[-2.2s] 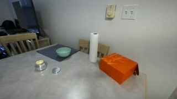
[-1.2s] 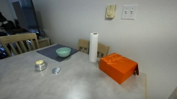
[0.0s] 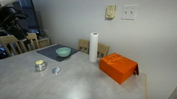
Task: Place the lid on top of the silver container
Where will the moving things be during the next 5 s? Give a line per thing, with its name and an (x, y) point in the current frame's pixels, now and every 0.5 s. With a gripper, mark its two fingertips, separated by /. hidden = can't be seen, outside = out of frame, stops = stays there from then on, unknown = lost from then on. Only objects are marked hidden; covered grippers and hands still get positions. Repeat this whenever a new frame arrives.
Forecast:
black robot gripper: (29, 44)/(27, 43) (32, 51)/(30, 49) (35, 58)/(34, 55) (38, 64)/(37, 61) (43, 65)/(39, 61) (48, 67)/(42, 62) (54, 67)/(47, 62) (57, 68)/(51, 63) (59, 69)/(53, 64) (59, 70)/(54, 66) (59, 72)/(54, 66)

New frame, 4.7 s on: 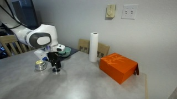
round silver lid: (56, 70) (56, 70) (56, 70) (56, 70) (56, 70) (56, 70) (56, 71) (56, 71) (56, 70) (55, 68) (50, 61)
black robot gripper: (59, 71)/(53, 66) (59, 72)/(54, 67) (58, 73)/(53, 68) (58, 73)/(53, 68) (59, 72)/(54, 67) (58, 73)/(54, 68) (58, 73)/(54, 69) (58, 73)/(54, 69) (58, 72)/(55, 69) (57, 69)/(54, 67) (52, 62)/(48, 61)

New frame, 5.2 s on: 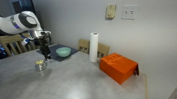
round silver lid: (48, 59) (37, 56) (38, 58) (37, 60) (37, 61) (40, 61) (41, 62) (41, 62) (39, 62) (39, 62) (41, 62)
black robot gripper: (50, 59)/(46, 58) (39, 56)/(35, 56) (40, 58)/(36, 58) (39, 60)/(34, 60) (41, 61)/(35, 61) (44, 61)/(38, 61) (44, 62)/(39, 61) (44, 62)/(38, 62) (42, 62)/(37, 61) (42, 62)/(36, 62) (44, 63)/(38, 62)

